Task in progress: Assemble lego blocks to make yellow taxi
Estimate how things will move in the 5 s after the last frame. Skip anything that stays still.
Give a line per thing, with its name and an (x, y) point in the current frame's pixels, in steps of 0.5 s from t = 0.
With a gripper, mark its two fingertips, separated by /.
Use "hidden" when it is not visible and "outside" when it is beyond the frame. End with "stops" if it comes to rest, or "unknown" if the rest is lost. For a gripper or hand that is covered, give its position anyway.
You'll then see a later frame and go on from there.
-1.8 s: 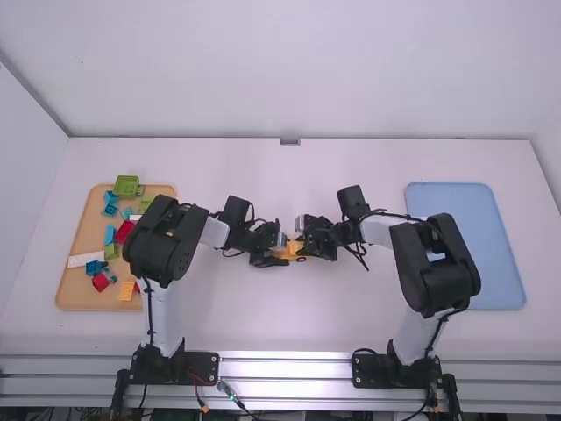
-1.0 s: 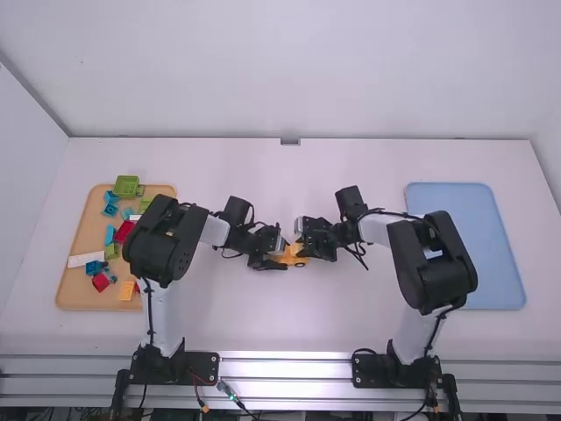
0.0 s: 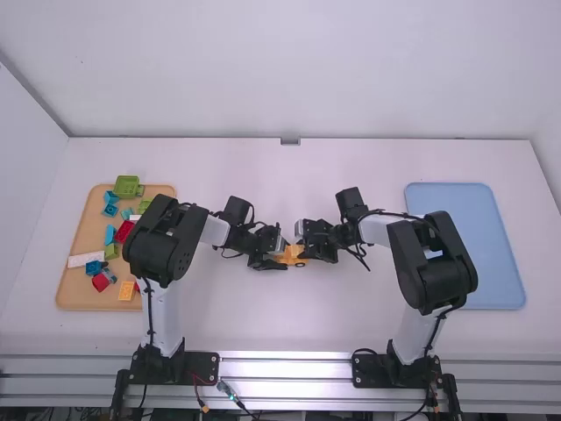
robot's left gripper: (290, 248)/(287, 268) (290, 248)/(287, 267) (290, 248)/(287, 267) (290, 248)/(287, 267) (290, 248)/(287, 267) (291, 250)/(287, 269) (290, 249)/(287, 269) (290, 248)/(287, 267) (290, 238)/(285, 269) (274, 216)/(272, 241) (245, 204)/(247, 226)
robot's right gripper: (298, 255)/(298, 246) (299, 262)/(297, 243) (298, 236)/(298, 236) (291, 247)/(291, 247) (294, 248)/(294, 248) (296, 254)/(296, 254) (294, 254)/(294, 254) (306, 234)/(306, 219) (317, 224)/(325, 191) (309, 219)/(316, 185) (306, 213)/(313, 179)

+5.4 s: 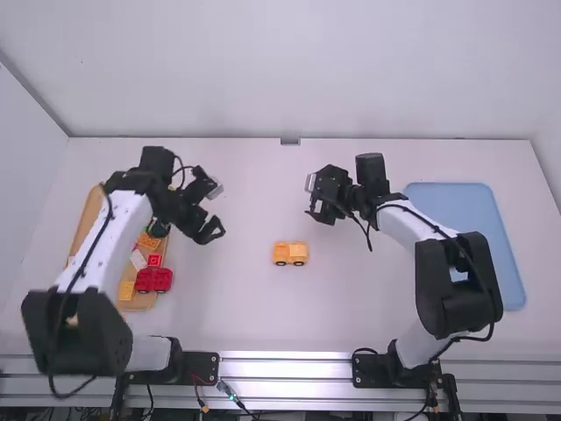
yellow lego block: (126, 290) (126, 290) (125, 290) (122, 291) (122, 291) (121, 291) (121, 291) (121, 291) (121, 291) (121, 292) (117, 280)
robot's left gripper: (198, 213)/(223, 233) (116, 264)/(157, 259) (108, 288)/(144, 281) (115, 288)/(140, 286) (118, 284)/(137, 282) (113, 292)/(134, 288) (113, 290)/(131, 287) (112, 291)/(129, 289) (115, 291)/(131, 289) (120, 294)/(130, 292) (114, 289)/(123, 286)
robot's right gripper: (306, 210)/(313, 175) (308, 198)/(316, 163) (316, 179)/(332, 146) (313, 173)/(330, 141) stops

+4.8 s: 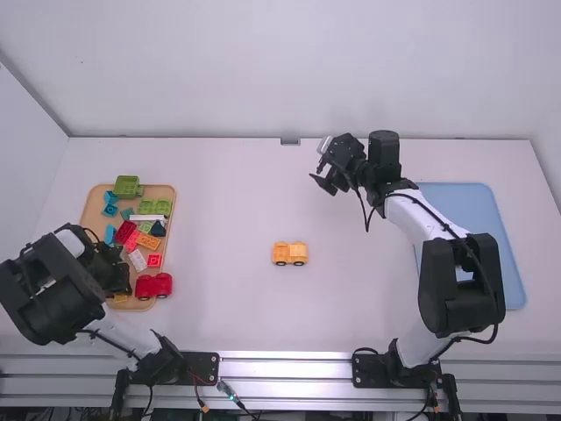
yellow lego block: (121, 293) (112, 261) hidden (261, 166) (278, 172) (288, 177) stops
robot's left gripper: (120, 295)/(130, 293) (110, 263)/(120, 260) (183, 193)/(191, 196) (263, 165)/(267, 173) (284, 173)/(285, 182) (290, 174)/(292, 183) (290, 175)/(292, 184) (292, 174)/(293, 183) (291, 174)/(293, 183) (291, 173)/(293, 182) (284, 171)/(293, 202)
robot's right gripper: (311, 173)/(328, 141) (306, 166)/(325, 133) (304, 151)/(326, 123) (292, 179)/(296, 149) (294, 180)/(294, 154) (289, 179)/(290, 160) (290, 181)/(289, 163) (289, 181)/(288, 164) (286, 179)/(286, 167) (286, 178)/(285, 167) (283, 169)/(285, 160)

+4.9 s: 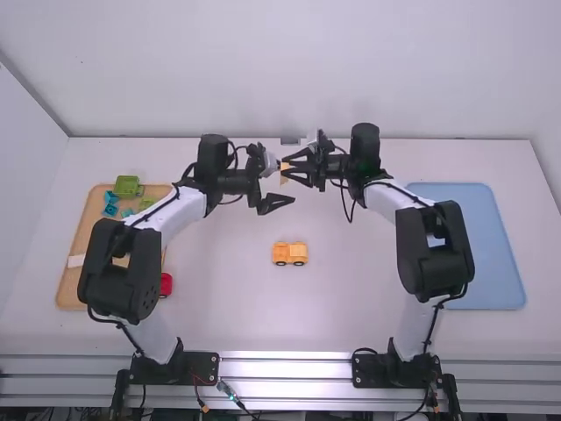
yellow lego block: (285, 173) (292, 181) (287, 195) (266, 219) (247, 242) (247, 249) hidden hidden (252, 247) stops
robot's left gripper: (287, 167)/(294, 199) (258, 180)/(276, 205) (207, 165)/(236, 182) (121, 199)/(163, 196) (110, 207)/(153, 200) (116, 205)/(156, 197) (120, 202)/(160, 196) (131, 197)/(169, 194) (195, 189)/(223, 203) (244, 206)/(249, 236) (250, 224)/(249, 254)
robot's right gripper: (282, 171)/(283, 161) (293, 173)/(298, 167) (271, 189)/(276, 181) (253, 217)/(255, 209) (233, 241)/(234, 231) (237, 251)/(238, 242) (237, 259)/(242, 228) (245, 218)/(254, 187) (290, 191)/(313, 165) (329, 208)/(354, 187) (338, 211)/(357, 185)

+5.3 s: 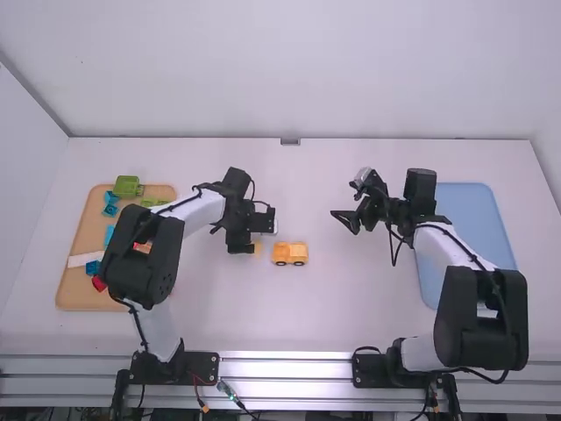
robot's left gripper: (253, 223)/(252, 252) (253, 234)/(253, 257) (253, 238)/(253, 254) (250, 243)/(251, 253) (249, 244)/(253, 249) (249, 241)/(256, 244) (246, 240)/(254, 237) (241, 253)/(244, 245) (249, 254)/(250, 246) (249, 256)/(250, 248) (246, 268)/(253, 237)

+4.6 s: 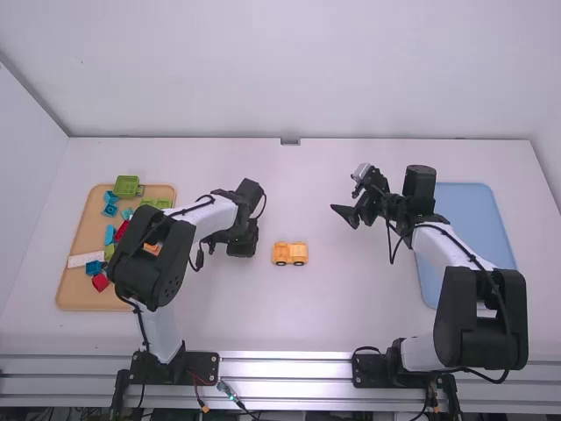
robot's left gripper: (249, 255)/(250, 246) (246, 268)/(253, 237) (242, 252)/(262, 225) (249, 165)/(285, 171) (255, 155)/(276, 185) (256, 184)/(250, 218) (251, 212)/(245, 245) (254, 225)/(251, 259) (251, 226)/(250, 259) (249, 233)/(247, 265) (249, 242)/(248, 260)

